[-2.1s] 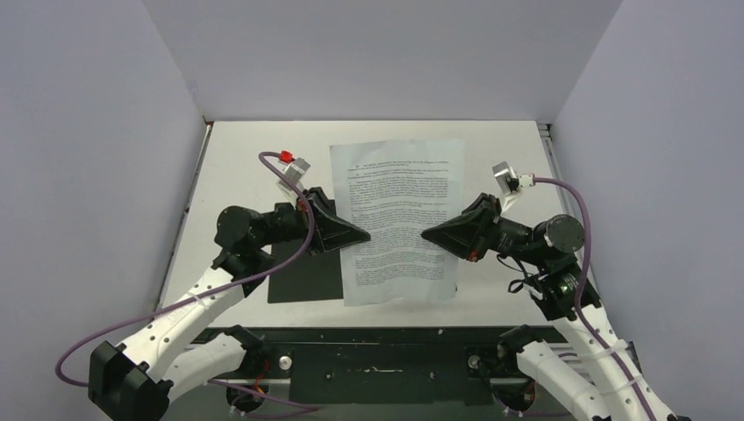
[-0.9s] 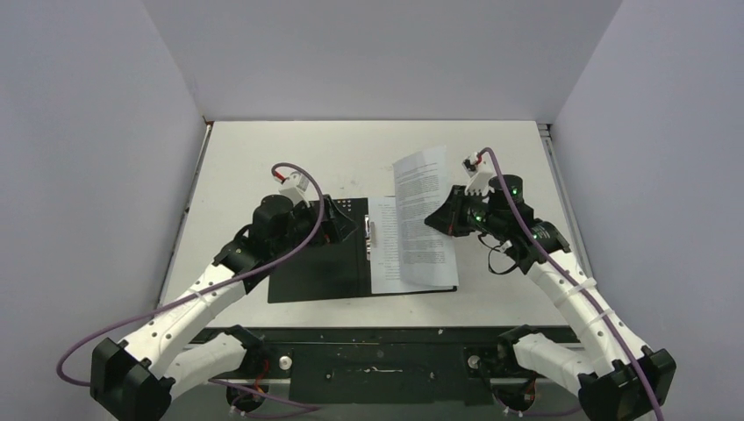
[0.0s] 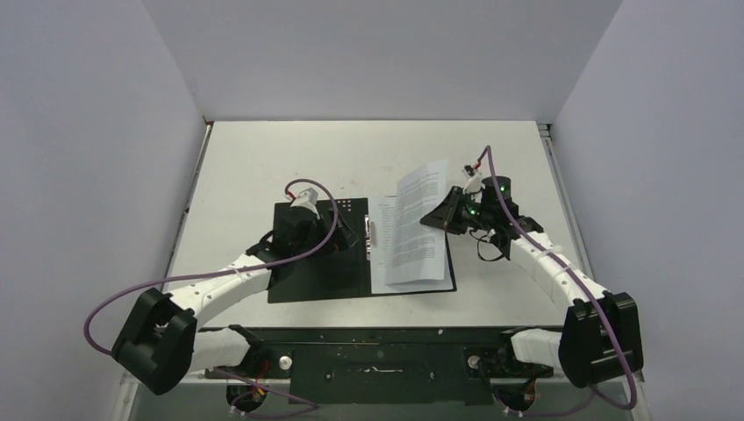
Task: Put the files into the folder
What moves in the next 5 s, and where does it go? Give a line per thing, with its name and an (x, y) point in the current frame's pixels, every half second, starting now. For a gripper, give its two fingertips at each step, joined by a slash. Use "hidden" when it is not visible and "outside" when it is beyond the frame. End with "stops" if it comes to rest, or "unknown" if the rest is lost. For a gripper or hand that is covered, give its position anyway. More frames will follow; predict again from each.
printed paper sheet: (418, 227) (412, 236) (410, 243) stops
robot's left gripper: (330, 244)/(356, 236) (331, 250)/(357, 242) (332, 251)/(358, 243) (336, 252)/(361, 245) (336, 254)/(362, 248) (338, 255)/(363, 249) (337, 255)/(363, 249) (326, 249)/(352, 243) (310, 237)/(339, 235) (293, 240)/(325, 242) (292, 241)/(324, 243)
robot's right gripper: (421, 220)/(422, 221) (421, 232)/(422, 233) (421, 236)/(422, 237) (418, 237)/(420, 237) (418, 234)/(422, 236) (416, 231)/(428, 234) (429, 227)/(450, 231) (410, 213)/(433, 213) (368, 228)/(387, 226) (364, 235)/(378, 233) (366, 233)/(377, 231)

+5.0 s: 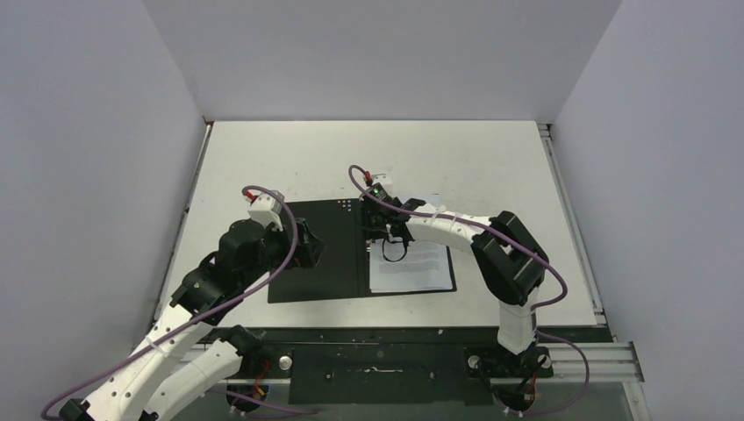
robot's left gripper: (292, 241)/(324, 243) (292, 241)/(324, 243) (292, 242)/(324, 244) (307, 253)/(337, 254) (318, 269)/(348, 266) stops

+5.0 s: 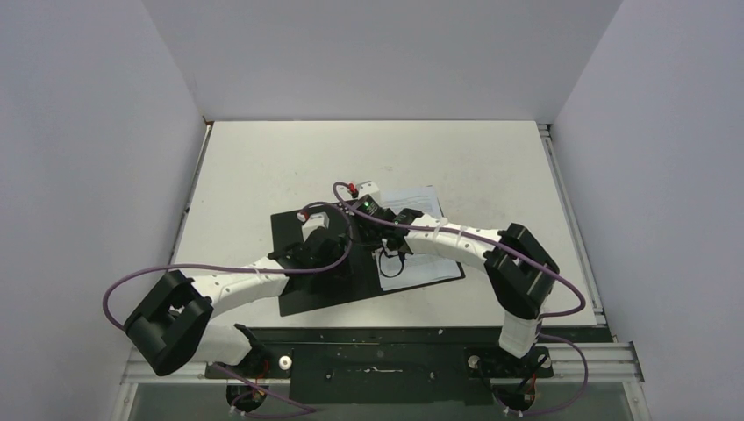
robot's left gripper: (321, 271)/(349, 266) (323, 269)/(350, 261) (322, 268)/(348, 259) (322, 268)/(348, 259) (321, 269)/(347, 259) (321, 269)/(347, 259) (320, 270)/(346, 260) (317, 272)/(344, 264) (309, 255)/(338, 248) (299, 250)/(330, 244) (299, 251)/(329, 246)
robot's right gripper: (367, 241)/(369, 240) (372, 250)/(374, 249) (375, 253)/(377, 252) (375, 254)/(377, 253) (376, 255)/(378, 255) (373, 256)/(375, 255) (366, 255)/(370, 254) (368, 238)/(378, 236) stops

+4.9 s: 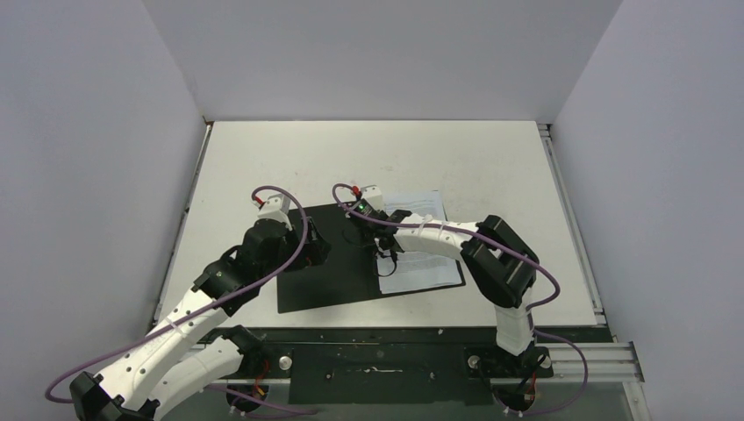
printed paper sheet: (414, 242) (413, 242) (415, 242) (435, 233) (456, 223) (463, 221) (457, 227) (449, 236) (441, 246) (420, 259) (400, 270)
grey folder with black inside: (364, 250) (363, 250) (367, 254) (384, 246) (402, 236) (407, 234) (400, 239) (393, 243) (385, 247) (373, 256) (362, 263)
robot's left gripper: (299, 251)/(329, 245) (299, 250)/(329, 246) (295, 251)/(326, 244) (290, 254)/(320, 246) (286, 258)/(316, 248) (299, 258)/(320, 246) (319, 253)/(326, 245) (323, 249)/(323, 249) (317, 249)/(317, 249) (305, 254)/(305, 253) (296, 249)/(297, 249)
robot's right gripper: (370, 242)/(376, 241) (370, 242)/(373, 241) (372, 243)/(374, 242) (387, 232)/(390, 231) (415, 223)/(417, 223) (423, 220)/(426, 220) (419, 222)/(422, 222) (418, 225)/(421, 225) (402, 241)/(405, 240) (377, 247)/(388, 245) (393, 229)/(420, 227)

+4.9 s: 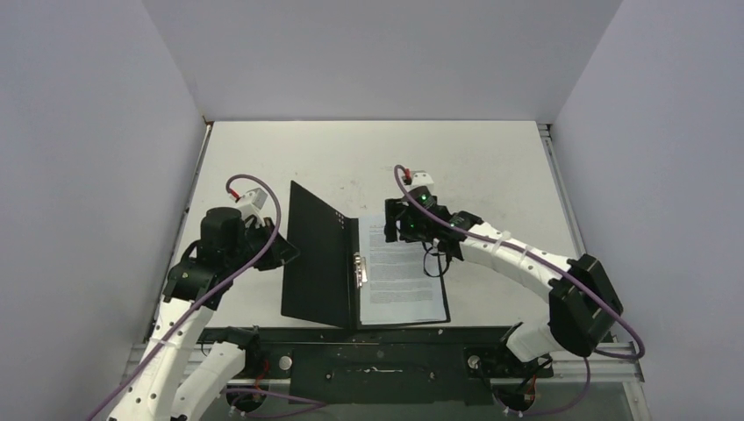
printed paper sheet: (401, 270) (393, 272) (389, 272) (384, 273) (381, 273) hidden hidden hidden hidden hidden hidden
grey folder with black inside: (363, 263) (356, 263) (355, 263) (362, 264) (374, 265) (378, 267) (380, 272) stops
robot's left gripper: (297, 251)/(298, 250) (292, 246)/(293, 245) (291, 242)/(292, 241) (302, 231)/(312, 230) (338, 228)/(350, 225) (366, 233)/(380, 229) (372, 236)/(390, 232) (335, 235)/(360, 231) (304, 255)/(330, 248) (275, 247)/(310, 241) (262, 234)/(298, 232)
robot's right gripper: (387, 230)/(413, 227) (411, 253)/(442, 252) (404, 258)/(434, 260) (397, 254)/(424, 258) (397, 254)/(423, 258) (421, 252)/(452, 258) (441, 235)/(474, 243) (436, 241)/(469, 247) (423, 244)/(452, 246) (433, 215)/(463, 217) (446, 208)/(479, 212)

